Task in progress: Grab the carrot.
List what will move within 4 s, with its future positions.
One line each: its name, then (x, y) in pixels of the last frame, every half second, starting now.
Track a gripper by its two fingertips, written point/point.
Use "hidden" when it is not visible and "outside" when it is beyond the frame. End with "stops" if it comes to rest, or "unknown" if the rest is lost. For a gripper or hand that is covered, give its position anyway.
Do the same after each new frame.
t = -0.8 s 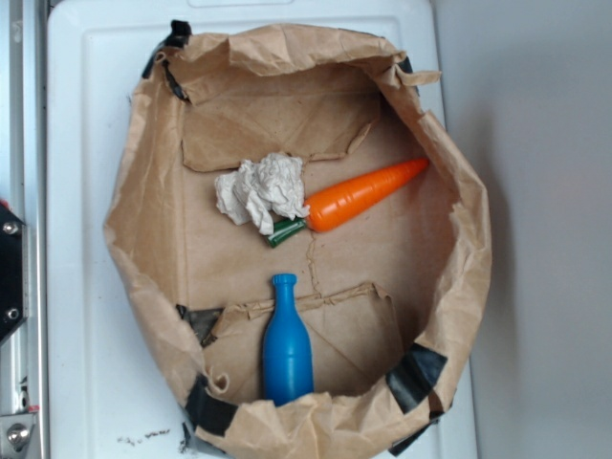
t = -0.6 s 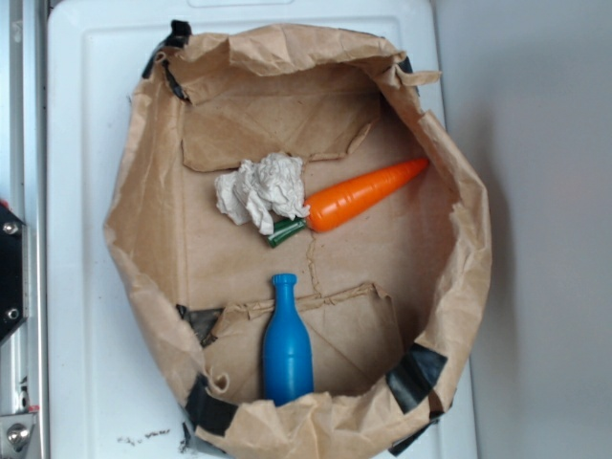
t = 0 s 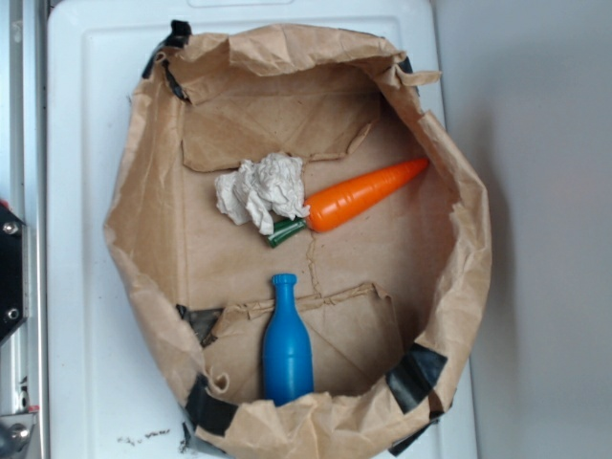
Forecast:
blue plastic bottle: (287, 350) (287, 350) (287, 350) (287, 350) (287, 350) (287, 350) (287, 350) (339, 335) (345, 333)
black robot gripper: outside outside (100, 158)/(100, 330) (163, 158)/(163, 316) (225, 158)/(225, 301) (275, 142)/(275, 269) (306, 148)/(304, 265) (351, 158)/(342, 260) (358, 160)/(356, 244)

